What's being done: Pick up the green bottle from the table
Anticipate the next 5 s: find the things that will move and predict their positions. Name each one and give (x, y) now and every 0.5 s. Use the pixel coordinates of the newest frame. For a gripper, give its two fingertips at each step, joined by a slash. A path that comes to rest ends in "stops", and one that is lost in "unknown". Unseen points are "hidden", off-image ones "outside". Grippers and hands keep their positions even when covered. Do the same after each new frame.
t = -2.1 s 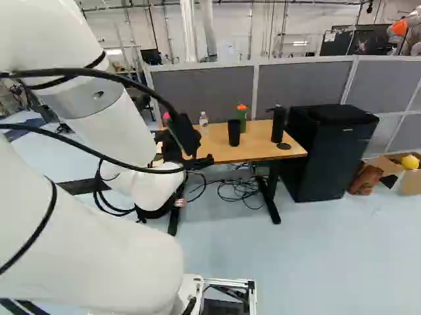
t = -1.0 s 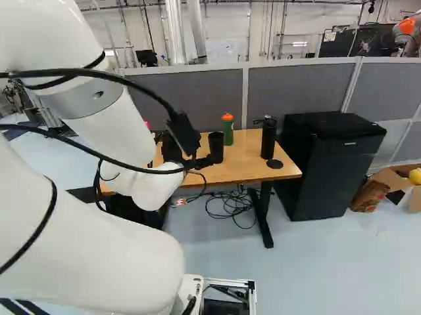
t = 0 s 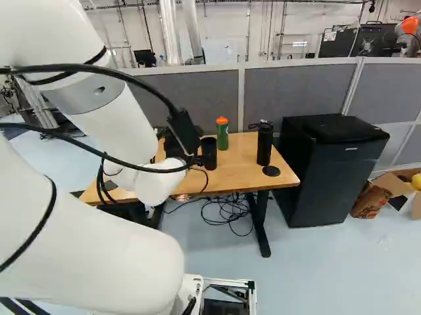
black robot gripper: (182, 155)/(213, 157) (190, 143)/(220, 145) (198, 131)/(226, 132) (206, 121)/(232, 122) (211, 116)/(236, 118) (216, 112)/(240, 114) (216, 115)/(239, 117) (215, 116)/(237, 119) (215, 117)/(237, 120) (215, 119)/(234, 121) (215, 120)/(230, 123)

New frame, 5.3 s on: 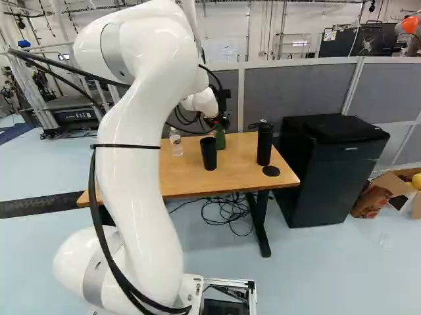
green bottle with orange cap: (220, 133) (219, 131) (218, 125) (216, 121) (214, 117) (210, 114) (207, 111) (204, 112) stops
black robot gripper: (215, 121)/(227, 123) (214, 119)/(226, 121) (213, 113)/(226, 115) (211, 108)/(224, 110) (208, 103)/(222, 105) (204, 99)/(218, 101) (200, 96)/(215, 98) (197, 96)/(212, 98) stops

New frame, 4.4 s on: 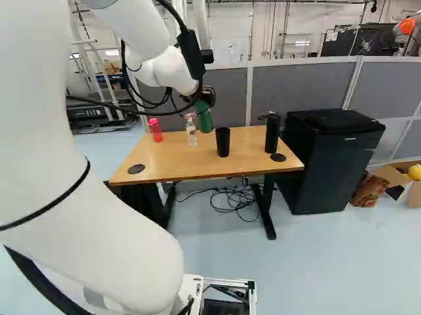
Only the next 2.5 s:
green bottle with orange cap: (203, 112) (203, 113) (201, 114) (201, 119) (201, 127) (199, 140)
black robot gripper: (196, 96)/(211, 98) (195, 97)/(210, 99) (193, 98)/(210, 100) (193, 104)/(209, 106) (193, 116)/(209, 117) (191, 130)/(207, 132)

